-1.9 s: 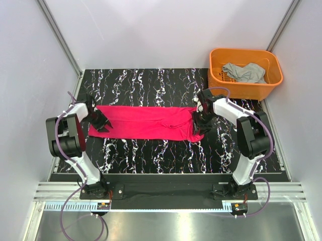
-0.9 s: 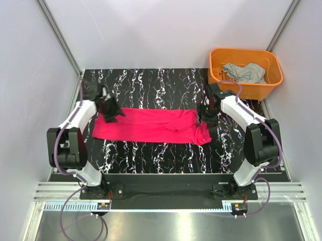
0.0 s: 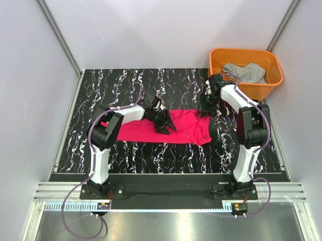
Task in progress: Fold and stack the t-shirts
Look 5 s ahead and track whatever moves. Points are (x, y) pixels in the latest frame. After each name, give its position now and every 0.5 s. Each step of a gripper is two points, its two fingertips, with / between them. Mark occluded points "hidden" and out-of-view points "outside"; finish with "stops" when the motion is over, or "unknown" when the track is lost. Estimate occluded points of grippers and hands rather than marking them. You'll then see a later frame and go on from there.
red t-shirt: (152, 126) (152, 126) (151, 126) (152, 126) (154, 127) (155, 127) (155, 127) (153, 124) (149, 119) (145, 113) (152, 117)
robot's left gripper: (170, 134)/(176, 130) (162, 125)/(171, 122) (158, 131)/(165, 128) (153, 133)/(160, 130) (149, 135)/(156, 132) (144, 114)/(153, 111) (127, 119)/(136, 114) (121, 121)/(133, 116) (114, 119)/(129, 114) (113, 125)/(127, 120) (126, 141)/(138, 131)
robot's right gripper: (197, 116)/(200, 117) (191, 120)/(198, 124) (196, 135)/(203, 137) (202, 140)/(202, 140) (207, 142)/(207, 142) (202, 119)/(212, 123) (185, 119)/(195, 127) (180, 126)/(190, 132) (169, 101)/(182, 102) (169, 92)/(182, 92) (167, 94)/(179, 93)

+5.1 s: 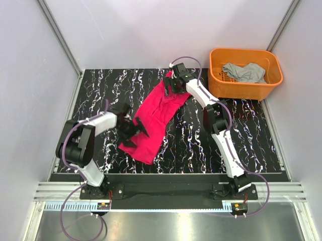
red t-shirt: (154, 119) (168, 125) (169, 126) (170, 126) (170, 126) (170, 126) (170, 126) (170, 126) (170, 126) (171, 126) (172, 121)
robot's left gripper: (137, 147)/(149, 137) (159, 162)/(172, 153) (159, 154)/(174, 147) (150, 128)/(162, 121) (138, 154)/(150, 149) (136, 169)/(148, 165) (142, 167)/(151, 163) (146, 167)/(152, 164) (147, 168)/(150, 167) (150, 173)/(150, 173) (155, 134)/(155, 134)
robot's right gripper: (166, 96)/(179, 94) (168, 97)/(179, 92) (166, 85)/(177, 82) (167, 78)/(178, 79) (177, 139)/(187, 142) (181, 168)/(187, 173) (179, 169)/(184, 173) (177, 164)/(183, 171) (179, 168)/(180, 169) (187, 174)/(187, 174) (187, 147)/(187, 147)

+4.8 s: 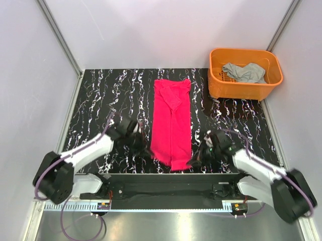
red t-shirt: (172, 124) (172, 114) (172, 110) (172, 109) (172, 109) (172, 109) (172, 116) (171, 128) stops
robot's left gripper: (153, 155)/(153, 155) (157, 117)/(157, 117) (156, 110)/(156, 110) (154, 111)/(157, 109) (142, 113)/(152, 108) (150, 131)/(157, 128) (154, 135)/(154, 135) (149, 156)/(153, 155) (150, 145)/(155, 144) (150, 146)/(154, 145) (159, 136)/(164, 135)
robot's right gripper: (187, 164)/(187, 164) (188, 124)/(188, 124) (188, 115)/(188, 115) (188, 114)/(190, 116) (190, 113)/(199, 120) (189, 134)/(194, 138) (189, 137)/(189, 137) (194, 151)/(196, 152) (189, 144)/(190, 144) (182, 123)/(183, 123) (184, 117)/(188, 118)

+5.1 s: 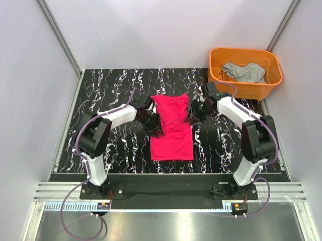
robot's left gripper: (159, 137)/(163, 135) (152, 117)/(157, 114) (165, 135)/(169, 133) (162, 130)/(166, 127) (158, 103)/(164, 99) (154, 109)/(160, 106) (157, 107)/(159, 105) (156, 103)/(156, 103) (154, 104)/(154, 104) (151, 107)/(151, 107) (149, 111)/(149, 111)
robot's right gripper: (185, 122)/(190, 124) (185, 129)/(189, 131) (182, 127)/(183, 127) (181, 121)/(185, 123) (186, 99)/(191, 101) (187, 97)/(192, 99) (186, 97)/(192, 99) (185, 98)/(191, 100) (185, 98)/(185, 99) (182, 97)/(182, 97) (180, 98)/(180, 98)

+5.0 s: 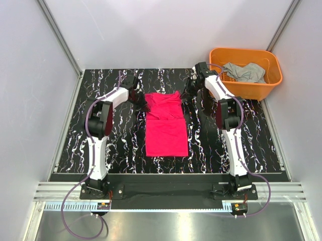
red t-shirt: (166, 125) (166, 125) (166, 125) (166, 125) (166, 125) (166, 125) (166, 125) (166, 125) (166, 126) (168, 135) (167, 139)
robot's left gripper: (149, 111)/(149, 111) (149, 111)/(149, 111) (150, 111)/(150, 111) (149, 111)/(149, 111) (143, 111)/(151, 108) (132, 127)/(143, 120) (146, 158)/(153, 148) (150, 156)/(152, 150) (150, 154)/(150, 154) (152, 165)/(152, 165) (155, 160)/(155, 160)
robot's right gripper: (180, 99)/(180, 99) (178, 99)/(178, 99) (177, 95)/(177, 95) (176, 97)/(176, 97) (176, 93)/(180, 95) (185, 102)/(195, 107) (186, 146)/(192, 153) (185, 148)/(188, 155) (187, 153)/(187, 153) (193, 162)/(193, 162) (195, 160)/(195, 160)

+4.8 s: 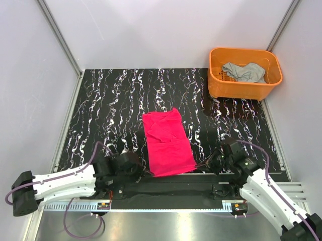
red t-shirt: (168, 144) (166, 131) (162, 123) (161, 115) (161, 110) (160, 106) stops
robot's left gripper: (153, 174)/(153, 174) (149, 129)/(149, 129) (142, 110)/(142, 110) (144, 98)/(144, 98) (146, 93)/(146, 93) (141, 97)/(146, 89) (146, 87)/(151, 82) (153, 96)/(156, 93) (147, 93)/(152, 87) (150, 104)/(153, 100) (147, 111)/(151, 108)
robot's right gripper: (196, 167)/(196, 167) (189, 129)/(189, 129) (182, 107)/(182, 107) (182, 101)/(182, 101) (182, 97)/(182, 97) (180, 89)/(184, 93) (180, 89)/(183, 91) (176, 98)/(176, 98) (180, 97)/(182, 98) (159, 106)/(160, 107) (174, 114)/(175, 115)

